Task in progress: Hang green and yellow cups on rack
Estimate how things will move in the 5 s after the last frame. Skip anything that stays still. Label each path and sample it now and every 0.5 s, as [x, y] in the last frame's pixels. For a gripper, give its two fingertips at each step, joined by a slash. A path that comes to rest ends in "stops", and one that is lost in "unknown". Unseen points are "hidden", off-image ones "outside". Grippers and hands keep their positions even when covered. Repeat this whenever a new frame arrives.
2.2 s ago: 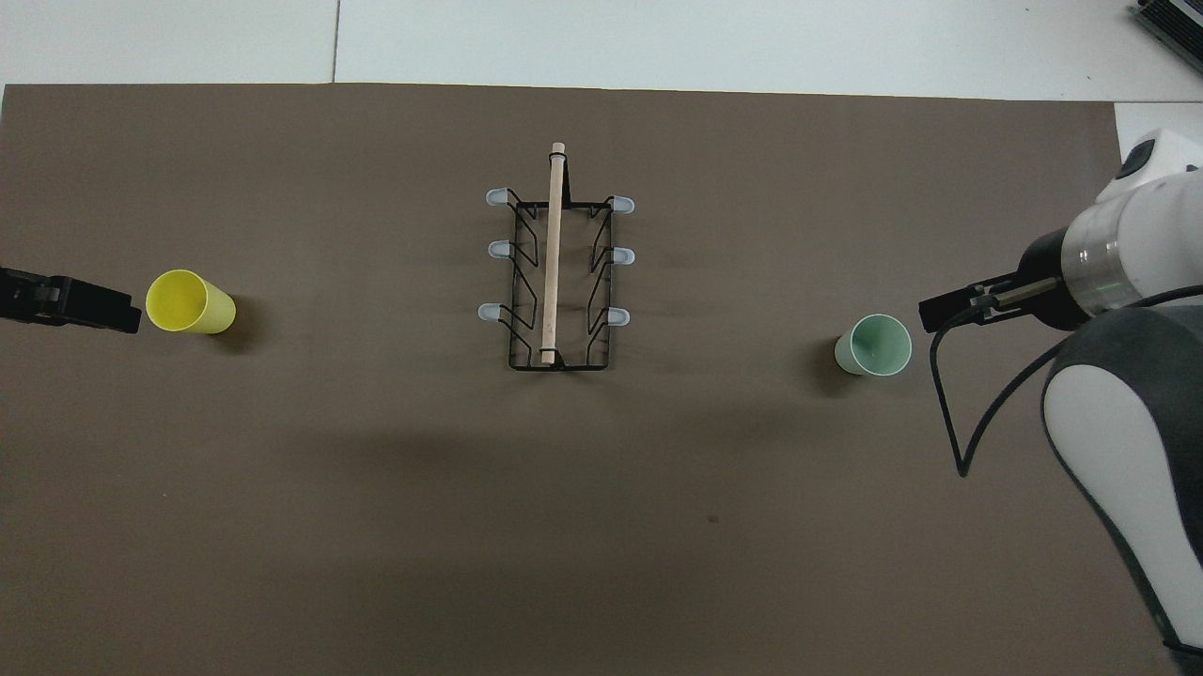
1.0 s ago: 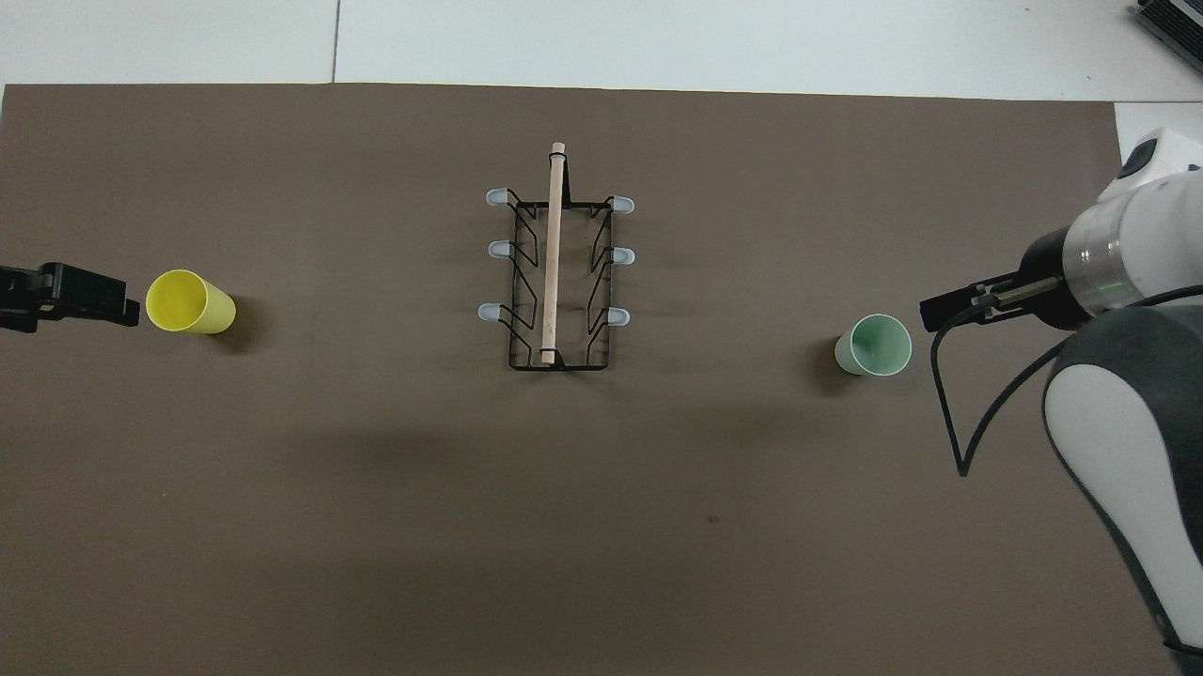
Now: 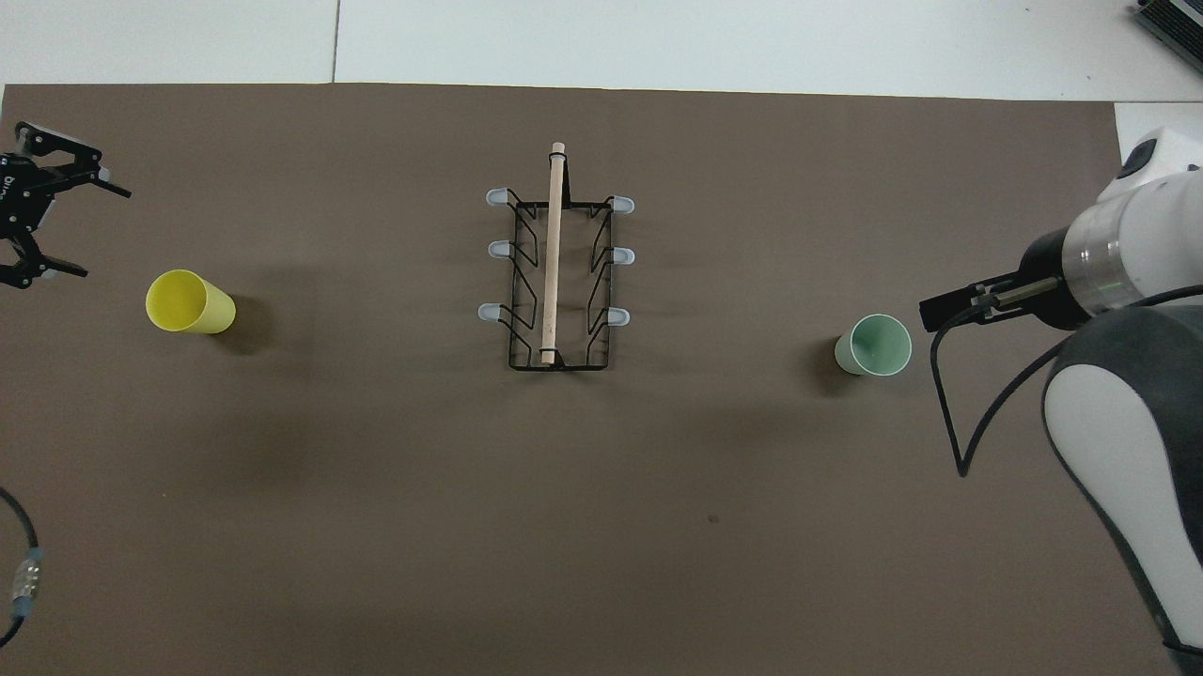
yellow cup: [190, 302] [190, 302] [190, 302] [190, 302] [191, 301] [198, 292] [215, 277] [237, 259] [261, 245] [342, 253] hidden
robot's left gripper: [112, 198]/[71, 271] [108, 173]/[97, 244] [63, 189]/[69, 258] [104, 247]/[115, 310] [153, 278]/[173, 339] [188, 265]/[214, 323] [209, 253]/[234, 310] [233, 239]/[246, 285] [253, 218]/[245, 270] [351, 221]/[320, 266] [428, 227]/[391, 268]
robot's right gripper: [1017, 296]/[930, 317] [1017, 296]/[930, 317] [1015, 301]/[928, 322] [1003, 301]/[918, 323] [960, 314]/[880, 342] [924, 309]/[858, 358] [946, 317]/[906, 387] [912, 297]/[901, 372] [841, 298]/[851, 367] [833, 301]/[841, 368] [831, 322]/[837, 387]

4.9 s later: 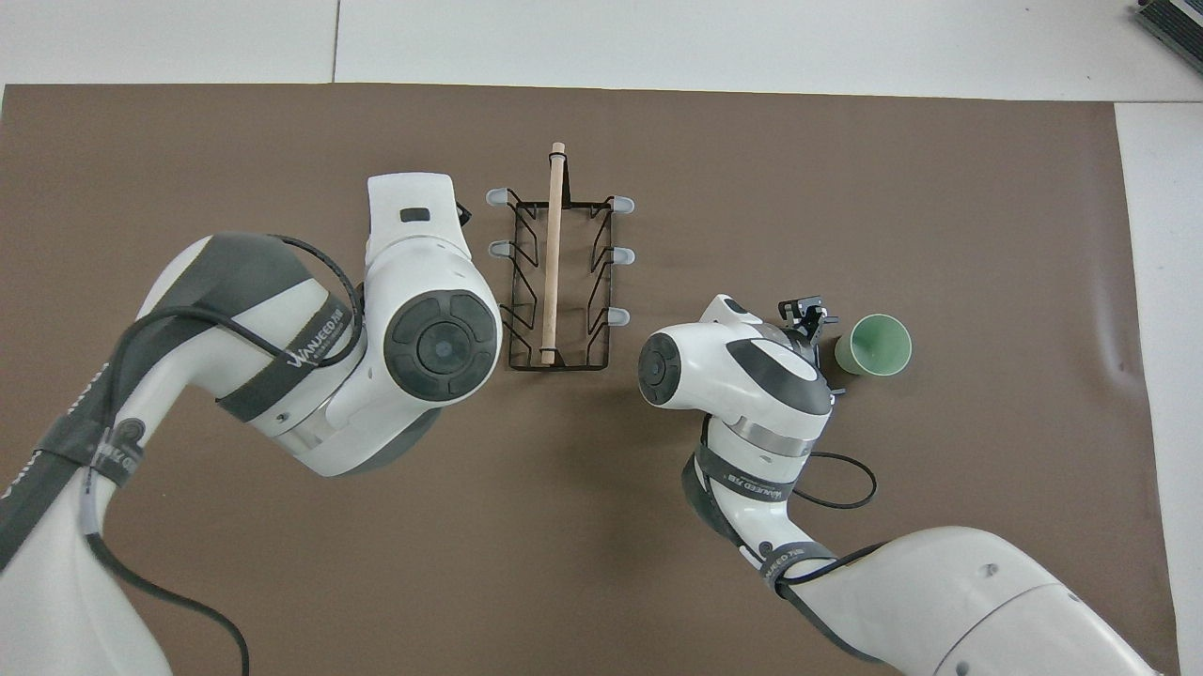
yellow cup: hidden [452, 283] [485, 305] [499, 314] stops
green cup: [872, 346] [872, 346] [876, 346] [882, 346] [885, 347] [878, 348] [835, 358] [734, 353] [665, 347] [724, 318] [745, 311]
robot's left gripper: [417, 221]/[381, 263] [473, 264]/[431, 299] [508, 285]/[458, 321] [509, 260]/[445, 308] [416, 231]/[335, 262] [255, 281]/[160, 280] [109, 294]/[8, 278] [53, 315]/outside [62, 321]/outside [71, 325]/outside [74, 325]/outside
robot's right gripper: [831, 320]/[837, 385] [842, 320]/[855, 384] [853, 315]/[872, 377] [863, 325]/[878, 372] [865, 321]/[878, 362] [856, 325]/[858, 370] [813, 332]/[803, 381] [724, 322]/[706, 371] [650, 320]/[628, 372] [705, 280]/[687, 337] [715, 271]/[699, 333]

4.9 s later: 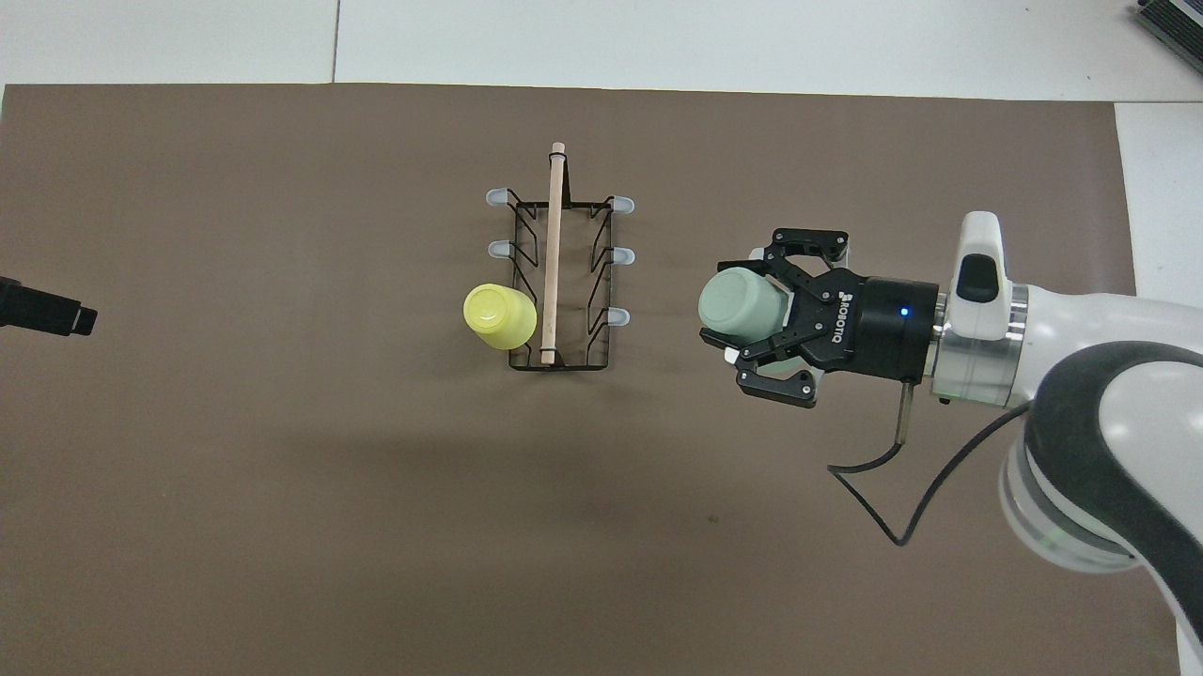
green cup: [748, 312] [726, 306] [654, 309] [624, 307] [614, 306] [604, 315] stops
robot's right gripper: [714, 273]/[698, 334] [695, 263]/[674, 326] [620, 272]/[595, 331] [605, 266]/[580, 320] [601, 268]/[578, 317] [589, 283]/[566, 329] [585, 283]/[554, 336] [590, 279]/[552, 346] [611, 254]/[572, 330] [637, 233]/[606, 320] [712, 259]/[698, 355]

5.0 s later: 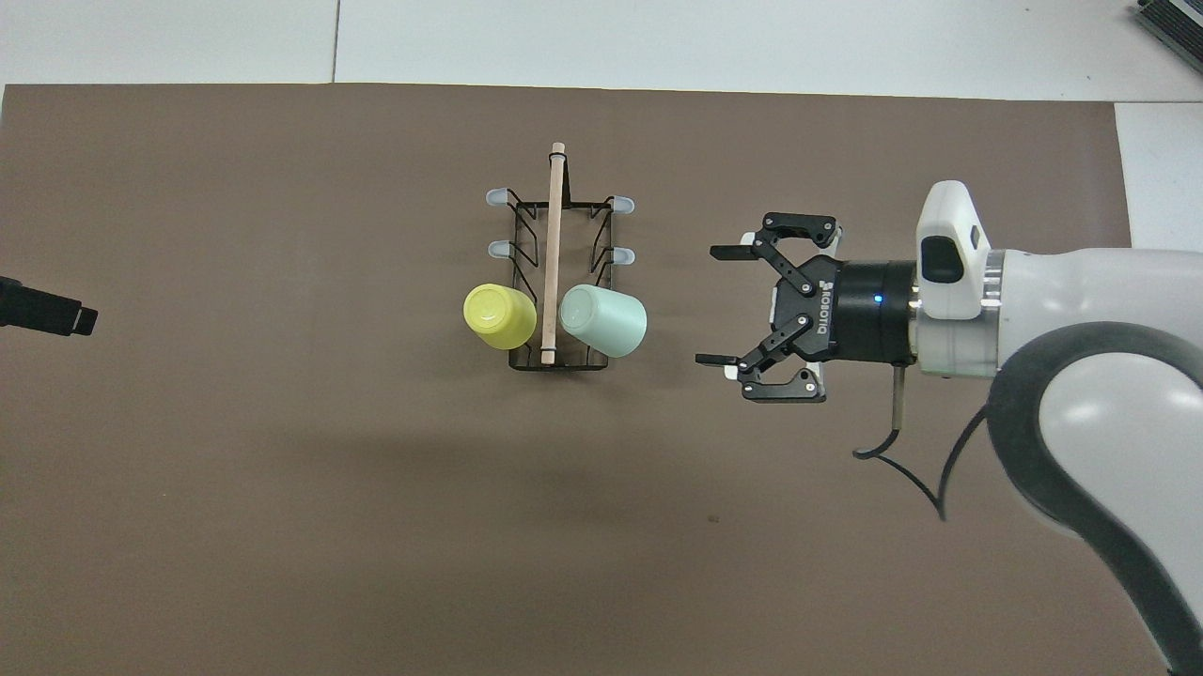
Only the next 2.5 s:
robot's left gripper: [75, 325]/outside [81, 325]/outside [85, 314]/outside [105, 314]/[1, 300] [105, 317]/[0, 305] [90, 322]/outside
robot's right gripper: [711, 258]/[697, 355] [783, 315]/[776, 407] [870, 343]/[831, 415] [987, 342]/[919, 384] [1019, 345]/[938, 362] [1001, 336]/[919, 349]

